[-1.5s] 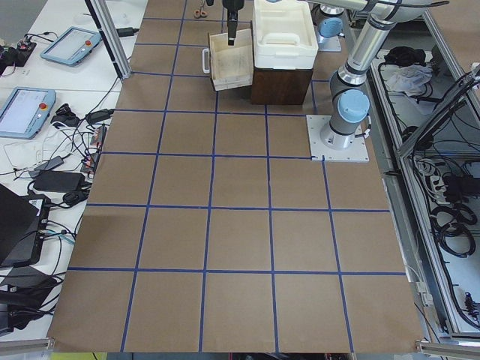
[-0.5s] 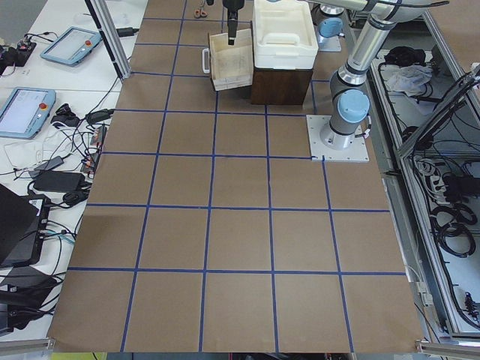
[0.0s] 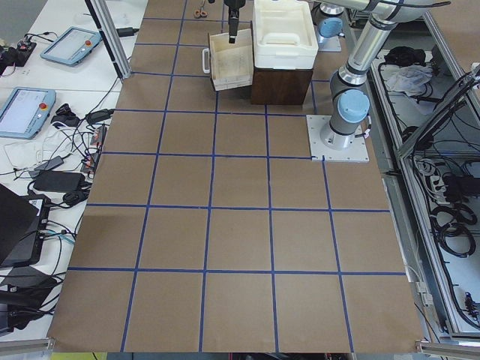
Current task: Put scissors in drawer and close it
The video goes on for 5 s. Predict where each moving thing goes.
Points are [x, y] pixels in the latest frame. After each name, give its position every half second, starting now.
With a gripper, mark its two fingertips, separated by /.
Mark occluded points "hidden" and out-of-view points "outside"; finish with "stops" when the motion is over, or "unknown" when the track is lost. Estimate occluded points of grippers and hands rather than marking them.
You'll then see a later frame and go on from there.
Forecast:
robot's left gripper: [231, 45]/[231, 30] [234, 37]/[234, 22] [231, 44]/[230, 29] [228, 49]/[228, 34] [222, 50]/[222, 36] stops
robot's right gripper: outside outside outside outside outside outside outside outside outside outside [207, 2]/outside

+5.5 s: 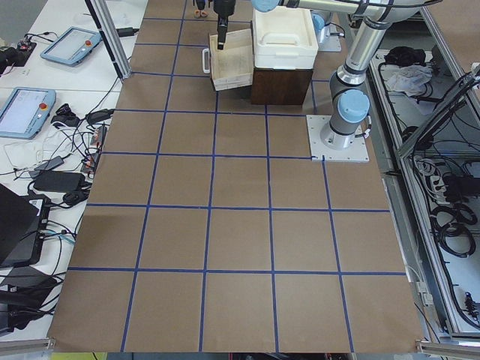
orange-handled scissors: [201, 11] [201, 11] [201, 11] [202, 11] [203, 11] hidden hidden hidden [214, 22] [225, 40] [228, 51]
robot's right gripper: [208, 6]/[194, 4] [209, 8]/[196, 7] [210, 8]/[197, 7] [208, 9]/[198, 8] [206, 8]/[200, 7] outside outside [210, 3]/[203, 2] [221, 22]/[214, 21] [229, 39]/[222, 38] [233, 51]/[226, 51]

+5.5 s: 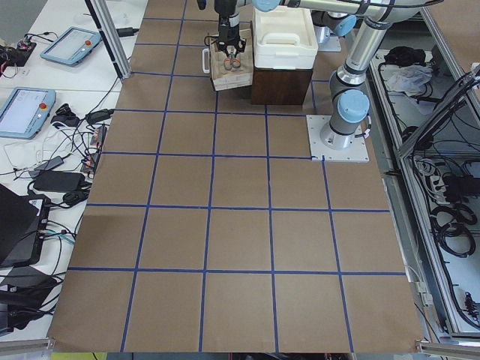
robot's left gripper: [221, 50]/[221, 35] [221, 50]/[222, 35] [221, 50]/[222, 35] [221, 50]/[221, 35] [219, 55]/[220, 40] [213, 61]/[214, 46] [206, 57]/[207, 44] [196, 59]/[196, 47] [193, 66]/[193, 54] [194, 72]/[193, 60] [199, 76]/[199, 65]
robot's right gripper: [236, 58]/[229, 57] [235, 58]/[226, 57] [232, 46]/[214, 42] [221, 23]/[208, 14] [221, 6]/outside outside outside stops

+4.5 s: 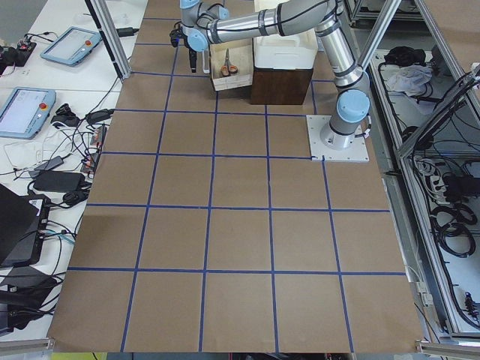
orange-handled scissors: [228, 65] [229, 64] [229, 63] [230, 62] [231, 63] [231, 63] [234, 62] [238, 61] [243, 61] hidden hidden
wooden drawer with white handle: [231, 59] [232, 59] [232, 58] [233, 57] [234, 57] [234, 58] [237, 57] [242, 57] [247, 56] [253, 56] [259, 56]
robot's left gripper: [194, 72]/[193, 61] [199, 76]/[199, 65] [202, 78]/[202, 67] [204, 76]/[204, 65] [203, 72]/[204, 61] [204, 70]/[204, 59] [208, 67]/[208, 56] [212, 65]/[212, 54] [218, 64]/[218, 53] [225, 66]/[225, 55] [231, 68]/[231, 58]

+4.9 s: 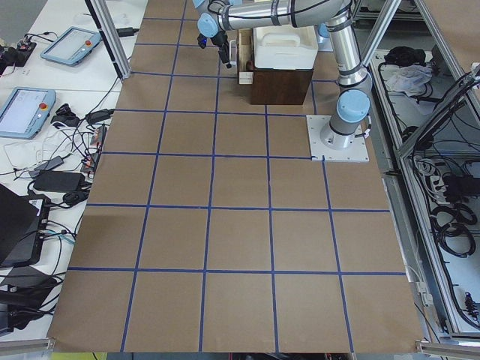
wooden drawer with white handle: [258, 56] [263, 56] [268, 56] stops
robot's left gripper: [230, 68]/[230, 58] [235, 66]/[235, 56] [241, 65]/[241, 55] [241, 65]/[241, 55] [226, 56]/[227, 45] [217, 45]/[220, 33] [229, 46]/[231, 34] [223, 48]/[225, 35] [222, 57]/[224, 43] [233, 55]/[234, 41] [242, 58]/[243, 44]

